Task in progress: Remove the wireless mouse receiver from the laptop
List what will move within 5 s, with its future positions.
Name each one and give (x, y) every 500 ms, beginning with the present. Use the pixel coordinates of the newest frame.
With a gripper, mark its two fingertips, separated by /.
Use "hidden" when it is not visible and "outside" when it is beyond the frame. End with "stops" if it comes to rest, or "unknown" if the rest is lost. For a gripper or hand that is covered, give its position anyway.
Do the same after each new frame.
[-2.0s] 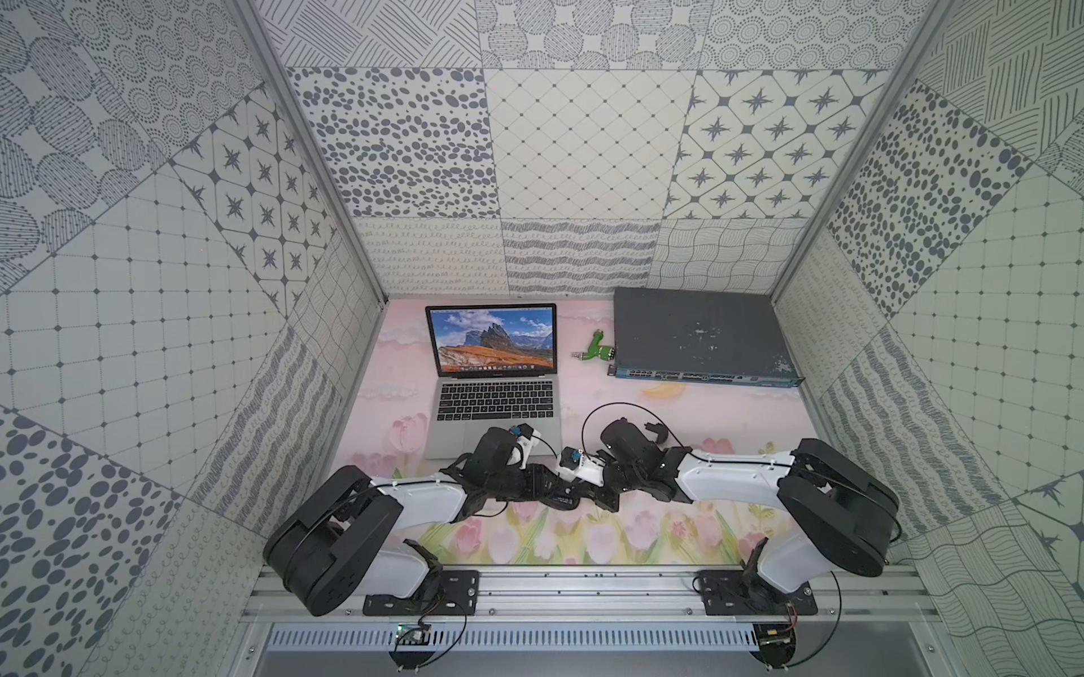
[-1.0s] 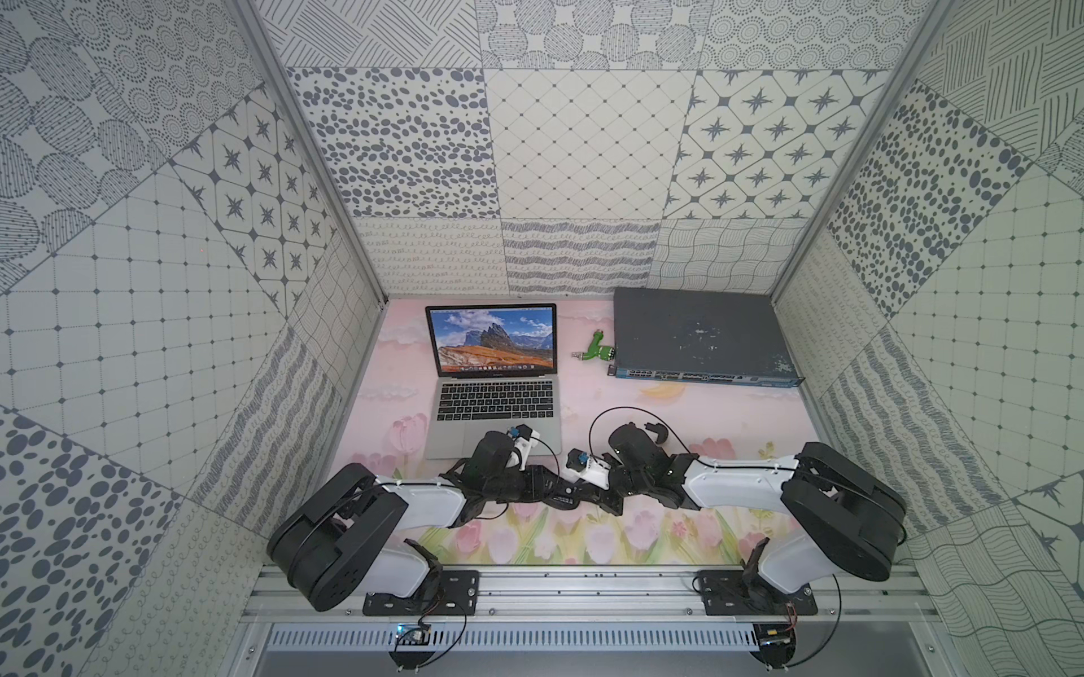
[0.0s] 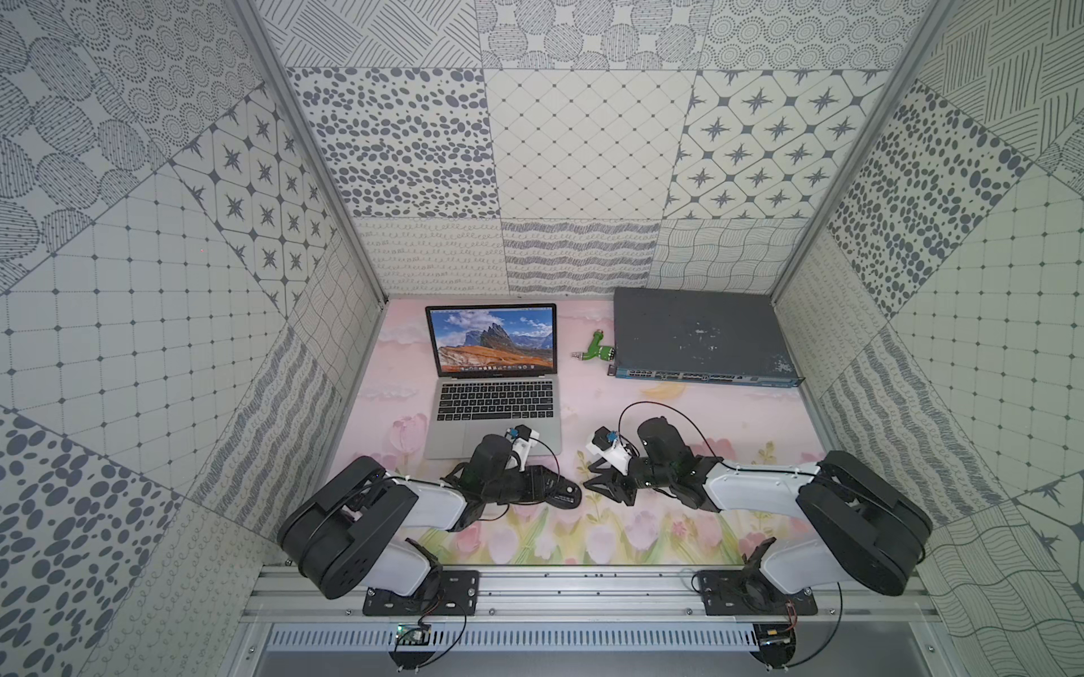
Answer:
black mouse battery cover: hidden hidden (657, 432) (657, 432) (657, 432) (657, 432) (657, 432) (656, 432) (654, 425) (643, 422) (624, 427)
robot's right gripper: (585, 487)/(589, 471) (579, 486)/(585, 472) (576, 487)/(581, 473) (574, 488)/(581, 471) (652, 399)/(669, 400) (665, 437)/(674, 440) (663, 433)/(669, 435) (662, 435)/(665, 436) (662, 434)/(664, 435) (641, 417)/(643, 417) (624, 430)/(626, 428)

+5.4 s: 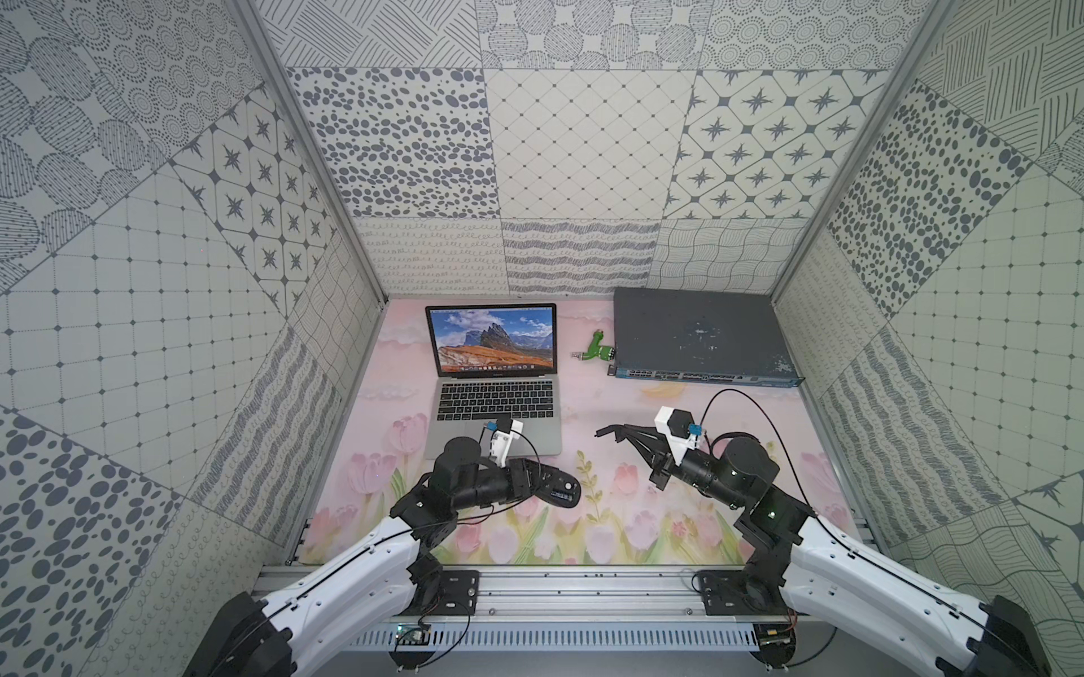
black wireless mouse: (556, 486) (557, 472) (557, 460) stops
black mouse battery cover: (610, 430) (601, 442) (592, 454) (585, 459) (588, 456) (584, 457) stops
robot's left gripper: (553, 475)/(558, 473) (553, 460)/(554, 455) (554, 450)/(554, 443) stops
robot's right gripper: (622, 431)/(624, 428) (618, 434)/(620, 430) (592, 459)/(594, 456) (588, 463)/(590, 461) stops

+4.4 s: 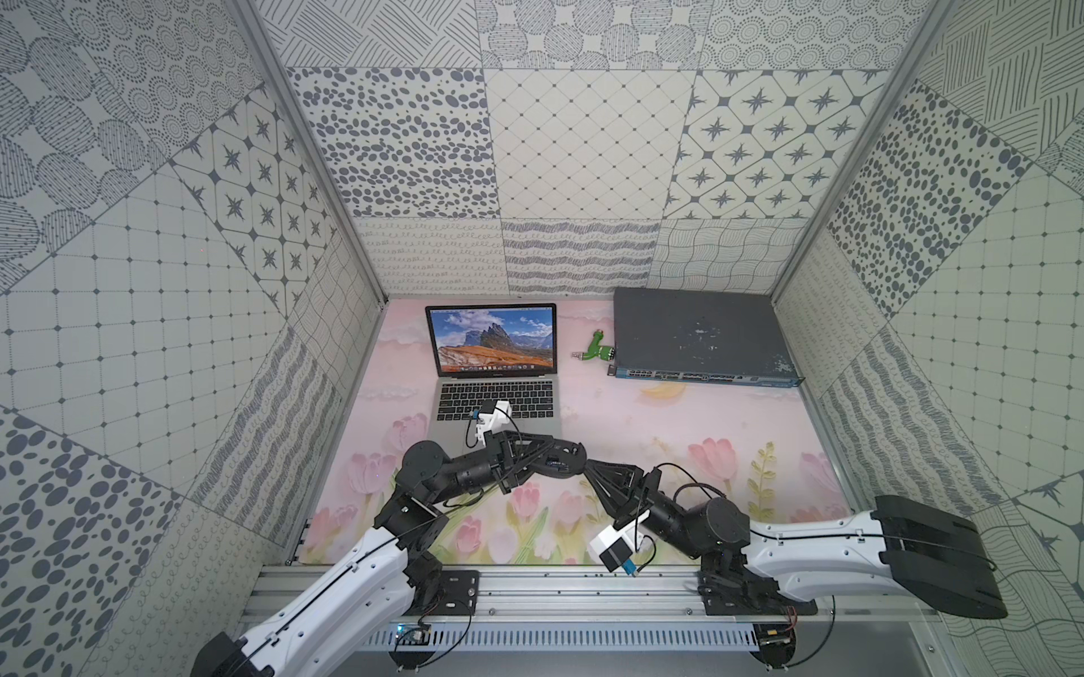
robot's right gripper: (583, 468)/(586, 464) (583, 469)/(587, 464) (582, 469)/(585, 464) (581, 463)/(582, 462) (581, 469)/(582, 468) (593, 473)/(603, 461) (644, 434)/(673, 395) (622, 452)/(639, 448) (597, 467)/(615, 478) (569, 472)/(591, 486) (564, 463)/(584, 478)

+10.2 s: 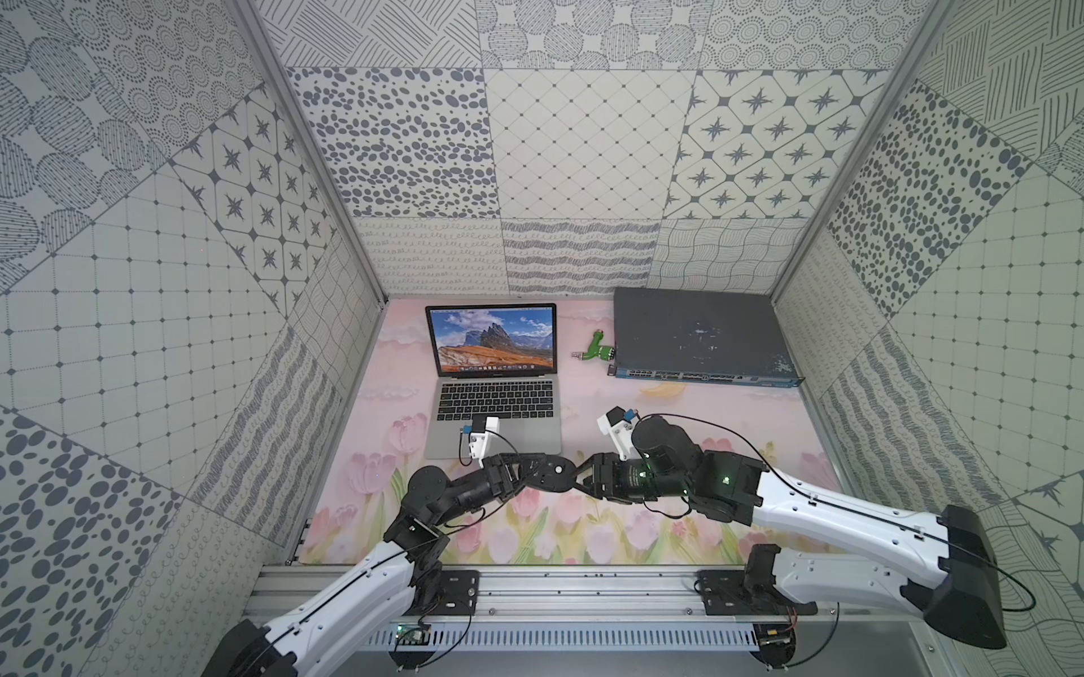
black wireless mouse: (549, 472) (549, 472) (549, 472) (548, 471) (547, 471) (553, 466) (578, 456) (576, 450) stops
robot's left gripper: (546, 461)/(546, 458) (546, 460)/(545, 457) (545, 460)/(545, 457) (545, 460)/(545, 457) (545, 459)/(545, 456) (550, 452)/(550, 452) (569, 430)/(569, 433) (572, 429)/(571, 433) (572, 432)/(571, 435) stops
robot's right gripper: (566, 479)/(583, 484) (581, 478)/(583, 478) (577, 478)/(578, 478) (563, 478)/(563, 478) (572, 455)/(590, 456) (566, 474)/(584, 471) (564, 440)/(563, 459) (572, 447)/(572, 456) (579, 455)/(585, 454) stops

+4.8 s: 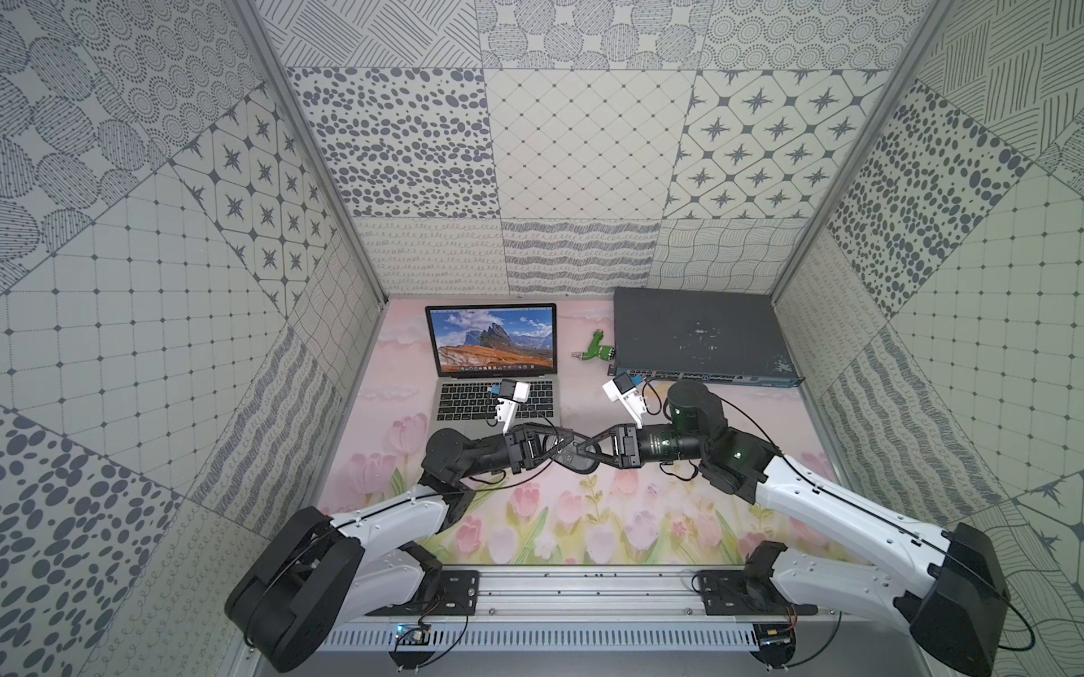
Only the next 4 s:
black wireless mouse: (574, 450) (589, 438) (603, 401) (585, 407) (585, 421) (599, 426) (614, 431) stops
robot's left gripper: (573, 436)/(573, 439) (545, 421)/(550, 424) (500, 440)/(524, 432) (493, 462)/(521, 451) (492, 467)/(522, 456) (493, 469)/(522, 458) (492, 472)/(522, 461) (462, 434)/(502, 434) (447, 410)/(486, 413)
robot's right gripper: (577, 451)/(582, 450) (590, 439)/(599, 436) (628, 404)/(642, 398) (614, 416)/(624, 406) (612, 426)/(620, 415) (607, 435)/(619, 418) (591, 441)/(609, 424) (676, 382)/(716, 383) (707, 395)/(745, 401)

